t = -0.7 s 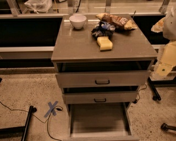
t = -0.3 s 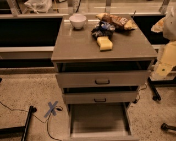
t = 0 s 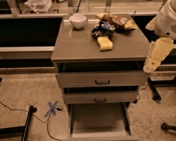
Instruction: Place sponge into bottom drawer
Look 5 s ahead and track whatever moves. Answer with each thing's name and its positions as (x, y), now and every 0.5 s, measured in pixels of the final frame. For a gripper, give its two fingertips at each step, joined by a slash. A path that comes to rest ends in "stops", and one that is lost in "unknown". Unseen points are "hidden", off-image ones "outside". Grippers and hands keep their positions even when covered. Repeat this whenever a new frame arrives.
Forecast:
yellow sponge: (105, 44) (105, 44) (105, 44) (105, 44) (105, 44) (105, 44) (105, 44) (104, 44) (105, 41) (110, 39) (133, 62)
robot gripper with yellow fingers: (147, 71)/(146, 64) (129, 61)/(129, 54) (115, 57)/(116, 51) (105, 57)/(106, 51) (99, 57)/(101, 51) (97, 55)/(99, 48) (98, 53)/(101, 45) (101, 51)/(102, 46) (105, 48)/(105, 44) (112, 46)/(112, 41) (139, 71)/(136, 64)

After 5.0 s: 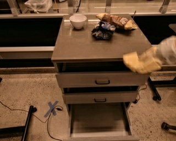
yellow sponge: (133, 62) (143, 77) (136, 89) (122, 102) (109, 118) (104, 122) (102, 124) (107, 117) (108, 113) (109, 112) (110, 113)
robot gripper with yellow fingers: (139, 71)/(136, 64) (149, 85)/(146, 77) (141, 97)/(140, 90) (126, 110)/(125, 104) (111, 125)/(111, 119) (105, 128)/(106, 123) (103, 129)/(104, 124) (106, 123)/(108, 118) (107, 120)/(110, 115) (108, 118)/(111, 113) (108, 118)/(113, 111)

